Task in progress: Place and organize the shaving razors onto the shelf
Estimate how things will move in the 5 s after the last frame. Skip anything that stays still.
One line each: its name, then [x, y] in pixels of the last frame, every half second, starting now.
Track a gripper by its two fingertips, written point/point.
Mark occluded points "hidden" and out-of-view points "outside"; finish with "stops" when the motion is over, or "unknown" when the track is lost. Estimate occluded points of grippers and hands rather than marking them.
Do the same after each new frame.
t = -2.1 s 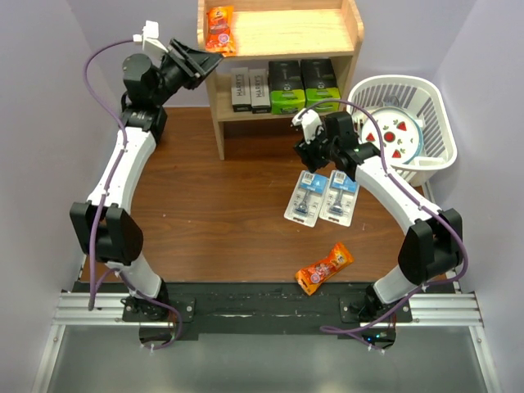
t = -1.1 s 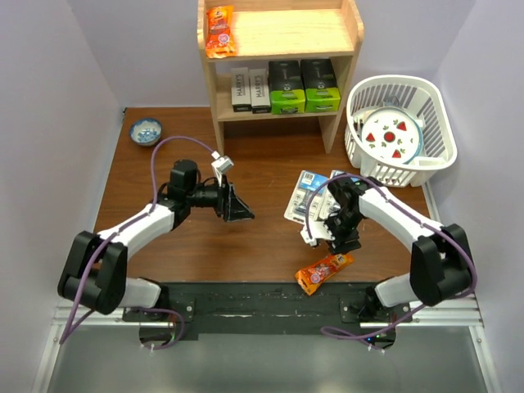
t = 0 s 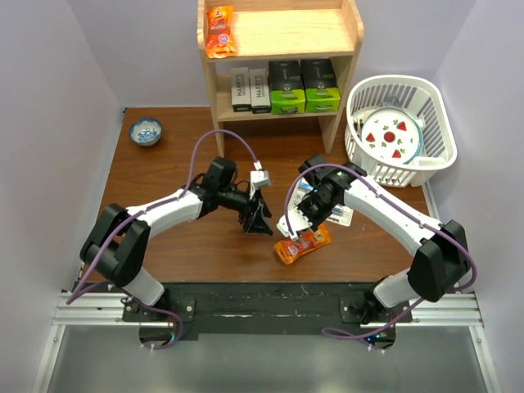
orange razor bag: [303, 244] [303, 247] [304, 248] [298, 237] [282, 185] [283, 99] [269, 58] [263, 49] [257, 41] [251, 40] [253, 47]
robot's left gripper: [271, 216]/[273, 232] [274, 232]/[277, 244] [284, 245]/[284, 253] [284, 255]/[284, 255] [284, 194]/[284, 194] [294, 102]/[294, 102] [277, 65]/[277, 65] [273, 71]/[273, 71] [259, 66]/[259, 66] [257, 58]/[257, 58] [255, 65]/[255, 65]
robot's right gripper: [307, 219]/[307, 219] [306, 216]/[301, 204] [312, 219]/[309, 206] [312, 211]/[310, 198] [337, 166]/[345, 155] [336, 166]/[344, 156] [338, 180]/[346, 170] stops

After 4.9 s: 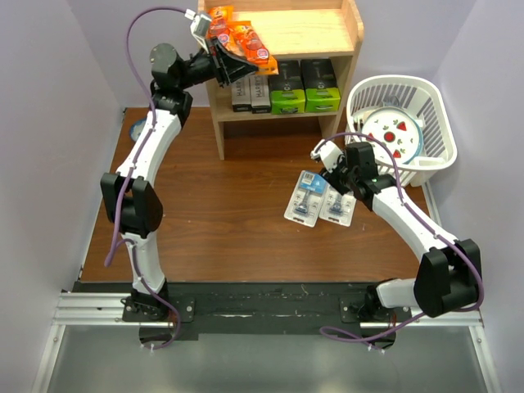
orange razor bag: [254, 47] [252, 45] [251, 43] [250, 41] [247, 35] stops
robot's left gripper: [258, 65]/[258, 65] [247, 62]/[250, 67] [242, 74]/[247, 83] [233, 109]/[237, 120] [230, 123]/[235, 133] [228, 122]/[234, 132] [230, 121]/[235, 130] [230, 124]/[235, 133] [229, 122]/[235, 131] stops
robot's right gripper: [335, 181]/[344, 171] [310, 113]/[323, 102] [270, 93]/[280, 83] [252, 70]/[256, 66] [247, 62]/[252, 58] [246, 77]/[256, 68] [266, 85]/[279, 58] [257, 91]/[264, 68] [258, 80]/[265, 59] [254, 72]/[258, 56] [254, 55]/[256, 48]

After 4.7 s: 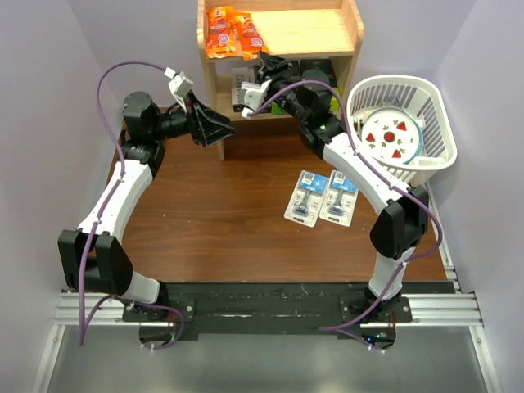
blue and white razor blister pack: [306, 198] [306, 198] [306, 198] [306, 198] [306, 198] [306, 198] [307, 198] [303, 178] [293, 118] [282, 63] [280, 32]
robot's left gripper: [229, 120]/[234, 129] [228, 120]/[233, 128] [227, 120]/[232, 128] [227, 121]/[232, 128] [257, 187]/[263, 194] [248, 196]/[257, 199] [228, 193]/[238, 194] [223, 190]/[233, 191] [222, 188]/[232, 189] [217, 184]/[228, 185] [213, 188]/[224, 190]
robot's right gripper: [254, 65]/[258, 53] [250, 55]/[251, 52] [242, 50]/[242, 48] [253, 81]/[258, 59] [290, 144]/[308, 123] [298, 185]/[318, 182] [301, 193]/[311, 194] [301, 189]/[302, 189] [293, 115]/[295, 114] [279, 47]/[282, 47] [284, 19]/[286, 19]

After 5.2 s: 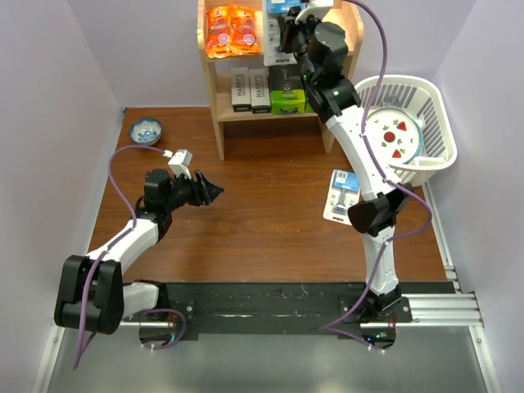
blue and white razor blister pack: [282, 25] [280, 38] [283, 38] [283, 38] [283, 38] [282, 37] [280, 36] stops
robot's left gripper: [211, 187]/[222, 189] [207, 188]/[218, 189] [206, 188]/[217, 189] [202, 185]/[213, 186] [198, 187]/[209, 187] stops
robot's right gripper: [283, 16]/[286, 16] [276, 16]/[286, 15] [281, 8]/[303, 5] [293, 65]/[306, 39] [288, 82]/[292, 63] [290, 69]/[292, 59] [281, 63]/[282, 61] [274, 58]/[274, 58] [280, 53]/[280, 53] stops

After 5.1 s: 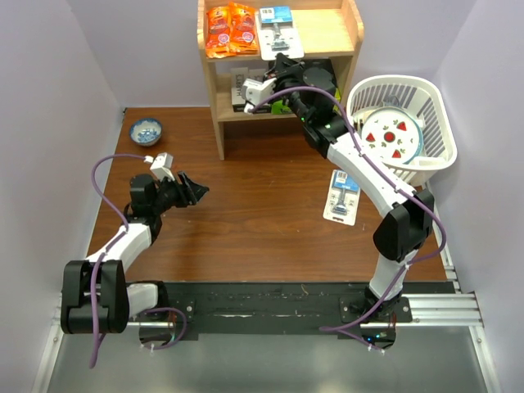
blue and white razor blister pack: [343, 197] [343, 197] [343, 197] [343, 197] [343, 197] [334, 169] [325, 140] [323, 65] [327, 24] [326, 26] [324, 34]
robot's left gripper: [196, 189]/[207, 188] [197, 187]/[207, 186] [197, 188]/[208, 188] [194, 189]/[205, 188] [187, 188]/[198, 187] [186, 190]/[197, 189] [187, 187]/[197, 185] [185, 182]/[196, 180] [185, 184]/[196, 183] stops
robot's right gripper: [277, 56]/[277, 54] [297, 106]/[310, 76] [325, 174]/[345, 167] [336, 194]/[350, 195] [334, 196]/[346, 197] [336, 203]/[339, 202] [323, 164]/[326, 163] [319, 57]/[322, 57] [330, 26]/[334, 26] [321, 25]/[330, 24] [322, 13]/[350, 10]

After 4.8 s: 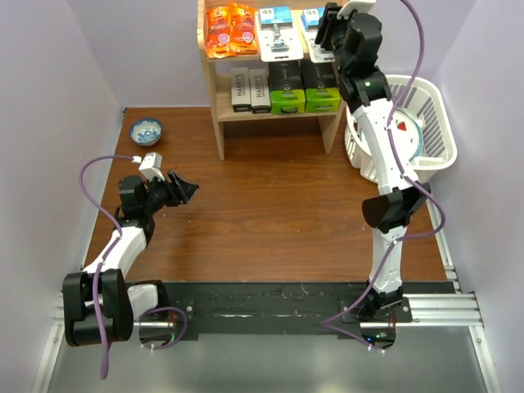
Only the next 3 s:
robot's left gripper: [185, 186]/[197, 185] [186, 188]/[197, 187] [185, 188]/[196, 187] [184, 189]/[195, 188] [184, 190]/[195, 189] [183, 187]/[199, 186] [208, 152]/[226, 164]
robot's right gripper: [321, 18]/[337, 18] [323, 30]/[357, 3] [320, 65]/[329, 51] [319, 63]/[325, 53] [314, 62]/[322, 50] [304, 100]/[324, 69] [280, 144]/[304, 122]

